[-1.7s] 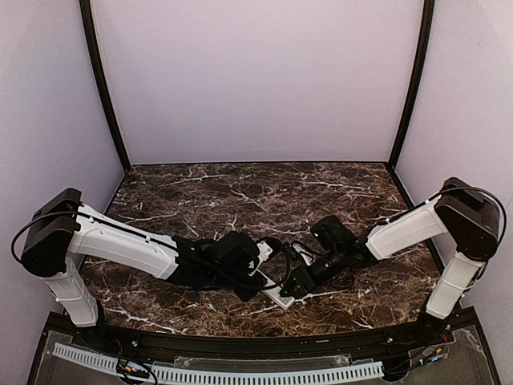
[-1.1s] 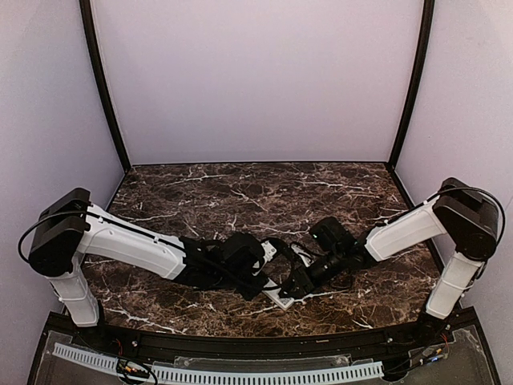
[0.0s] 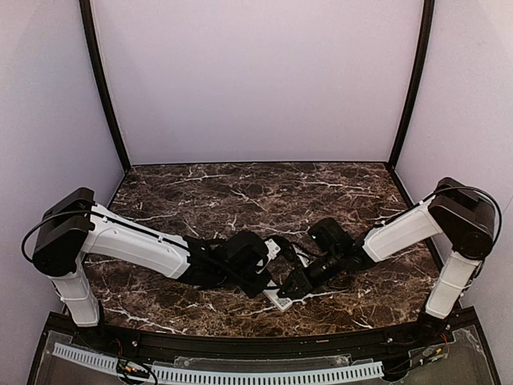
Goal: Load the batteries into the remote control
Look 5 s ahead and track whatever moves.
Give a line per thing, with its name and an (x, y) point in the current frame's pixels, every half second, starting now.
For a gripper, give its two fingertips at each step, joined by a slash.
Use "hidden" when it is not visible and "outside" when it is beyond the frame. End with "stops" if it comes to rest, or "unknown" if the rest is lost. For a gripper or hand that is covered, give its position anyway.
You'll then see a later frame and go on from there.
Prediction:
black battery: hidden hidden hidden hidden hidden (264, 274) (263, 274) (263, 274) (259, 281) (264, 295) (272, 302)
robot's left gripper: (265, 272)/(270, 278) (265, 275)/(270, 280) (266, 275)/(268, 277) (266, 275)/(268, 277) (265, 270)/(268, 273) (263, 256)/(269, 262) (230, 229)/(245, 240) (210, 230)/(230, 241) (184, 231)/(202, 236) (180, 233)/(195, 237) (194, 239)/(204, 241)
robot's right gripper: (279, 296)/(284, 294) (279, 296)/(283, 294) (278, 296)/(283, 295) (278, 296)/(282, 295) (278, 296)/(282, 295) (278, 292)/(285, 289) (269, 299)/(292, 285) (262, 303)/(287, 285) (279, 297)/(304, 278) (291, 281)/(316, 265) (295, 286)/(319, 270)

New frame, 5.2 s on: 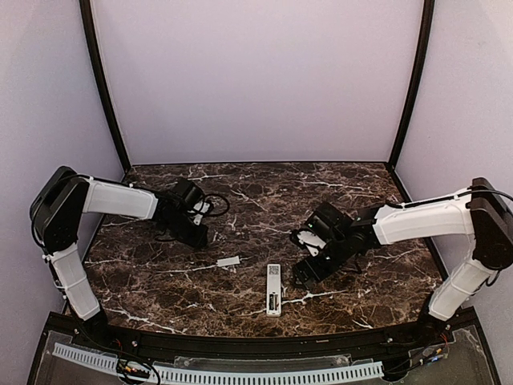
black battery: (272, 302) (272, 302) (272, 302) (262, 299) (259, 297) (259, 297) (259, 297) (259, 297) (259, 297) hidden hidden
robot's left gripper: (200, 242)/(206, 245) (201, 246)/(203, 247) (196, 229)/(198, 229) (193, 238)/(195, 239) (211, 259)/(213, 261) (243, 287)/(245, 289) (250, 294)/(252, 296) (250, 297)/(252, 299) (254, 299)/(256, 301) (255, 301)/(257, 304) (256, 295)/(262, 301)
robot's right gripper: (293, 285)/(318, 269) (293, 297)/(312, 284) (278, 318)/(292, 305) (254, 319)/(268, 307) (267, 286)/(280, 276) (298, 277)/(314, 272) stops

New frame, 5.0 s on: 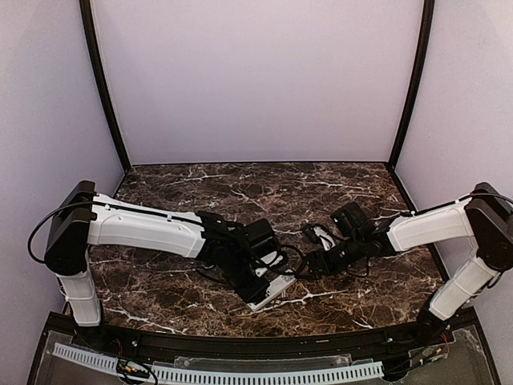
robot's left gripper: (256, 295)/(262, 301) (240, 287)/(249, 298) (239, 289)/(244, 303) (240, 289)/(241, 302) (245, 295)/(244, 305) (253, 301)/(251, 312) (256, 303)/(255, 311) (256, 305)/(255, 310) (258, 304)/(257, 308) stops
robot's right gripper: (296, 275)/(310, 272) (294, 276)/(306, 273) (289, 274)/(299, 271) (283, 273)/(288, 271) (271, 267)/(276, 266) stops

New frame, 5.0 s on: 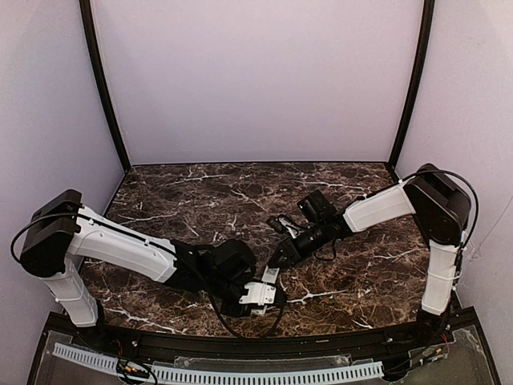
robot's left gripper: (261, 305)/(260, 307) (261, 304)/(261, 306) (262, 301)/(261, 306) (258, 297)/(257, 305) (261, 296)/(261, 303) (262, 296)/(262, 303) (264, 276)/(264, 287) (256, 293)/(254, 303) (253, 305)/(251, 312) (253, 308)/(251, 314) (256, 306)/(255, 311)

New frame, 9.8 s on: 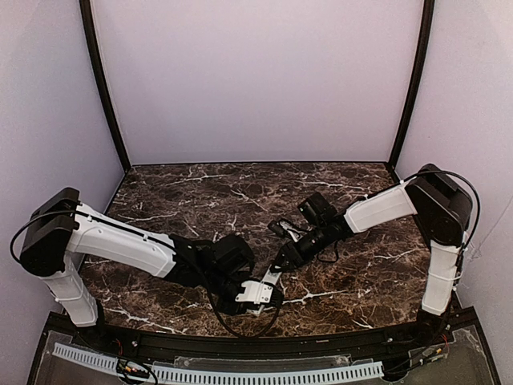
robot's left gripper: (257, 305)/(256, 308) (259, 305)/(258, 308) (259, 305)/(259, 308) (260, 303)/(259, 308) (260, 300)/(258, 308) (258, 298)/(256, 306) (253, 289)/(252, 301) (256, 295)/(256, 305) (259, 296)/(258, 306) stops

